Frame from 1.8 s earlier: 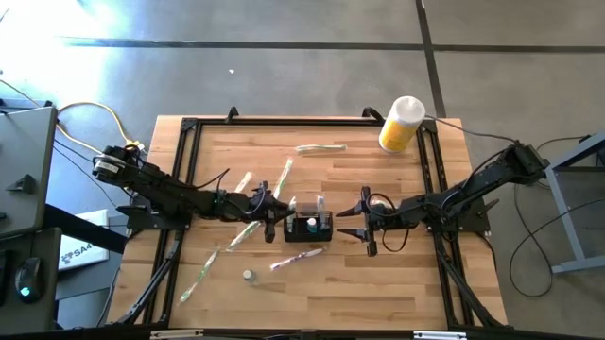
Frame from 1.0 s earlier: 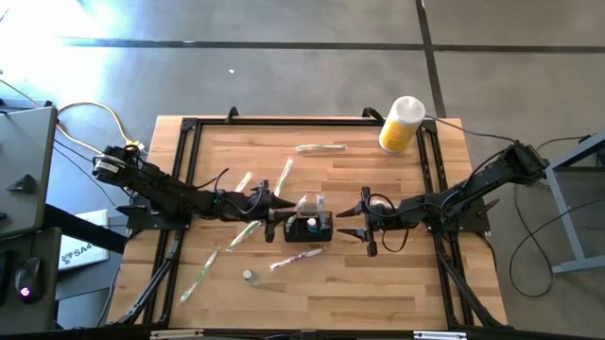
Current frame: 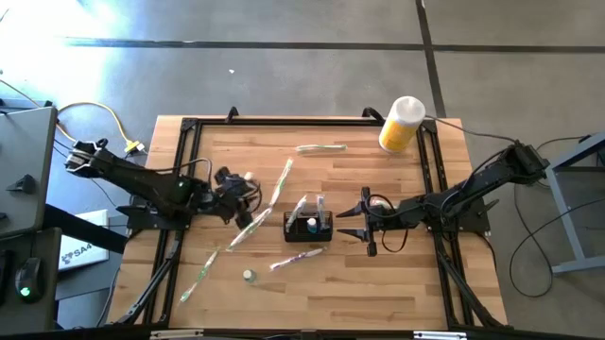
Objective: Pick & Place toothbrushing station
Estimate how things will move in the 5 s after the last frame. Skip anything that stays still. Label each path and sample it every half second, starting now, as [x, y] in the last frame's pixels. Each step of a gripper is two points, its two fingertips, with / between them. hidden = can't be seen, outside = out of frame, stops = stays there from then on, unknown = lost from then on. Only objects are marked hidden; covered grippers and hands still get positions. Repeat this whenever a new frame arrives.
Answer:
wrapped pink toothbrush: [233, 195] [233, 195] [233, 195] [233, 195] [234, 195] [227, 195] [232, 204] [256, 224] [279, 244] [304, 253] [310, 248]
robot's left gripper: [254, 188]/[257, 195] [239, 175]/[243, 179] [235, 179]/[240, 183] [240, 185]/[245, 189] [240, 186]/[244, 190] [238, 191]/[238, 192] [231, 184]/[232, 185] [255, 211]/[255, 211] [281, 258]/[281, 258] [313, 262]/[313, 262] [318, 258]/[318, 258]
robot's right gripper: [336, 229]/[336, 217] [336, 229]/[336, 217] [336, 229]/[336, 217] [337, 229]/[336, 217] [337, 229]/[336, 218] [337, 230]/[336, 218] [337, 230]/[336, 218] [344, 249]/[339, 236] [347, 251]/[342, 233] [332, 267]/[325, 242] [320, 266]/[316, 242]

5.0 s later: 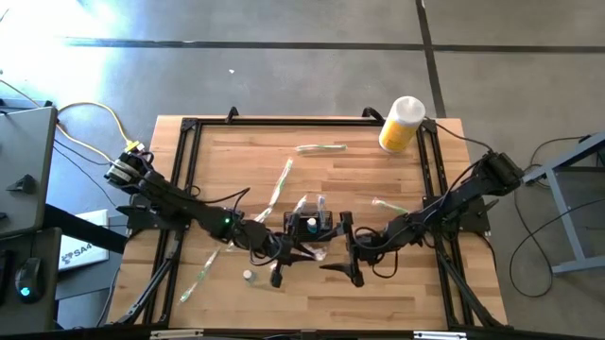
wrapped pink toothbrush: [310, 248] [312, 246] [313, 244] [318, 241] [323, 232] [326, 218] [329, 212] [331, 212] [332, 212] [328, 211] [325, 212]
robot's left gripper: [318, 258]/[318, 258] [319, 252]/[319, 252] [320, 249]/[320, 250] [320, 251]/[318, 260] [308, 251]/[304, 263] [300, 261]/[295, 274] stops
robot's right gripper: [320, 266]/[316, 242] [317, 260]/[313, 243] [315, 254]/[315, 253] [316, 254]/[316, 253] [342, 242]/[341, 242] [326, 218]/[326, 217] [327, 209]/[327, 208] [331, 209]/[331, 208] [331, 209]/[331, 208] [326, 207]/[326, 207] [323, 210]/[323, 209]

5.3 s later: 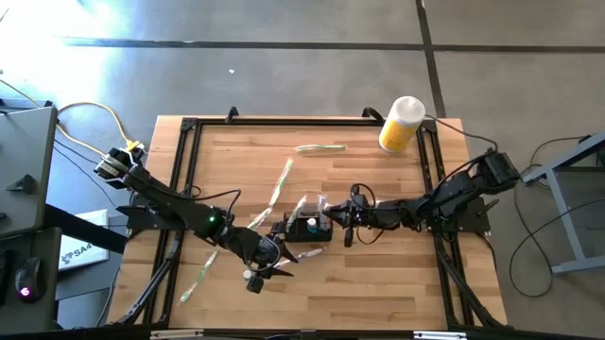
small green bottle with white cap: [250, 277] [250, 277] [250, 277] [250, 277] hidden hidden hidden hidden hidden hidden [261, 268]
robot's left gripper: [298, 262]/[294, 274] [297, 262]/[293, 274] [296, 260]/[293, 272] [276, 264]/[276, 276] [244, 258]/[248, 268] [242, 261]/[248, 270] [246, 266]/[251, 275] [247, 268]/[253, 277] [246, 268]/[252, 276] [247, 272]/[251, 277] [256, 264]/[258, 269]
robot's right gripper: [323, 211]/[323, 210] [323, 214]/[324, 211] [322, 221]/[324, 209] [330, 239]/[330, 223] stops

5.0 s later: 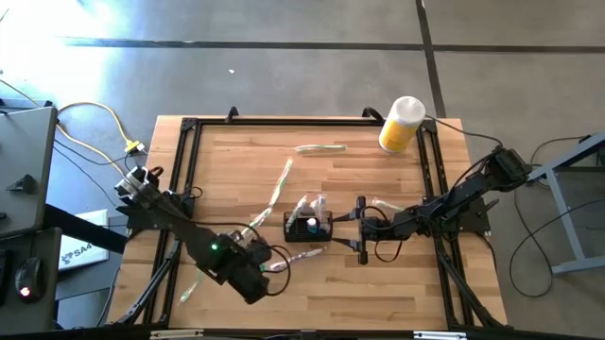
small green bottle with white cap: [261, 268] [284, 250] [306, 232] [307, 230] [310, 224] hidden hidden hidden hidden hidden hidden
robot's left gripper: [256, 264]/[258, 269] [287, 228]/[290, 233] [299, 225]/[302, 229] [300, 220]/[303, 225] [303, 218]/[303, 224] [304, 219]/[303, 225] [304, 219]/[302, 225] [303, 220]/[299, 225] [303, 221]/[298, 224] [302, 222]/[297, 225] [304, 226]/[299, 229]
robot's right gripper: [330, 238]/[330, 221] [331, 231]/[333, 215] [341, 221]/[348, 206] stops

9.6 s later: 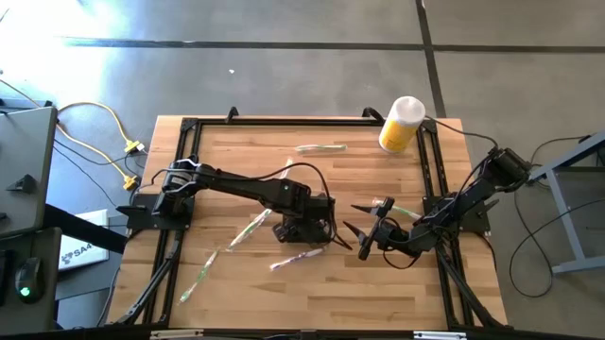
robot's left gripper: [313, 222]/[305, 227] [313, 224]/[305, 229] [301, 215]/[295, 223] [285, 225]/[281, 236] [259, 192]/[258, 203] [253, 197]/[253, 207] [260, 200]/[259, 210] [261, 202]/[261, 212] [263, 202]/[263, 212] [270, 205]/[269, 215] [270, 205]/[270, 215]
robot's right gripper: [344, 221]/[351, 206] [344, 221]/[351, 206] [345, 218]/[353, 203] [370, 212]/[381, 199] [371, 222]/[377, 204] [346, 213]/[351, 196] [382, 206]/[391, 196] [391, 207]/[400, 198] [388, 207]/[397, 198] [391, 209]/[398, 202] [385, 207]/[385, 207]

